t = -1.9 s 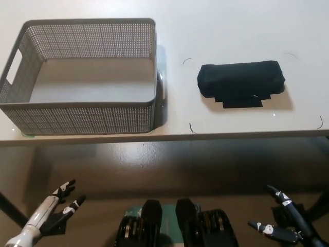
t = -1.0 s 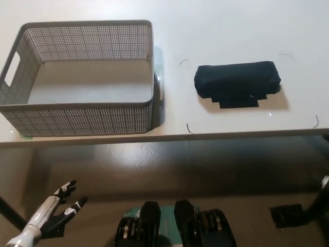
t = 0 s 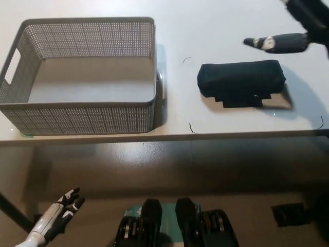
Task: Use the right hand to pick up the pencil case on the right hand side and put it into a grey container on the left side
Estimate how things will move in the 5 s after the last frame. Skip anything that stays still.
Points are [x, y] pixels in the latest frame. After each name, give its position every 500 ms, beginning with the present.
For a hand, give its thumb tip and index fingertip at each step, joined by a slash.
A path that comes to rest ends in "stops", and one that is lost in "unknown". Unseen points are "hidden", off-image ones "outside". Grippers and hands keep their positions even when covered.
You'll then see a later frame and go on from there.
black pencil case: [241, 79] [241, 79] [241, 79] [241, 79] [241, 79] [241, 79] [241, 80] [240, 81] [243, 82] [243, 82] [230, 64]
left robot hand: [84, 199]/[79, 189] [87, 201]/[82, 192] [91, 205]/[85, 192] [94, 206]/[87, 192] [95, 206]/[88, 192] [93, 203]/[89, 190] [94, 200]/[91, 185] [93, 198]/[92, 181] stops
right robot hand: [244, 41]/[270, 0] [233, 51]/[240, 10] [232, 40]/[231, 2] [216, 43]/[216, 0] [211, 64]/[216, 26] [212, 86]/[219, 53] [210, 100]/[219, 70] [209, 101]/[219, 73] [217, 95]/[220, 73] [220, 89]/[219, 72] [207, 61]/[206, 42]

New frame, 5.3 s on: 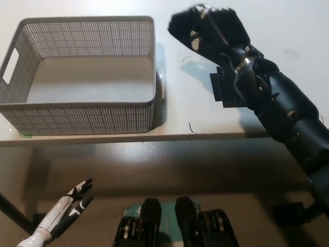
black pencil case: [216, 43] [173, 40] [132, 48] [107, 48] [103, 77] [102, 97] stops
left robot hand: [92, 197]/[91, 180] [93, 203]/[92, 186] [99, 213]/[95, 196] [108, 219]/[102, 198] [114, 218]/[111, 197] [119, 215]/[116, 195] [124, 217]/[117, 195] [125, 224]/[117, 201] [122, 230]/[115, 206] [116, 230]/[109, 209] [90, 212]/[88, 200]
right robot hand: [193, 32]/[193, 11] [151, 31]/[148, 6] [108, 38]/[101, 13] [81, 40]/[72, 16] [80, 56]/[72, 21] [94, 75]/[89, 26] [113, 79]/[116, 25] [161, 74]/[177, 26] [225, 107]/[247, 68] [275, 165]/[295, 136] [282, 216]/[295, 196]

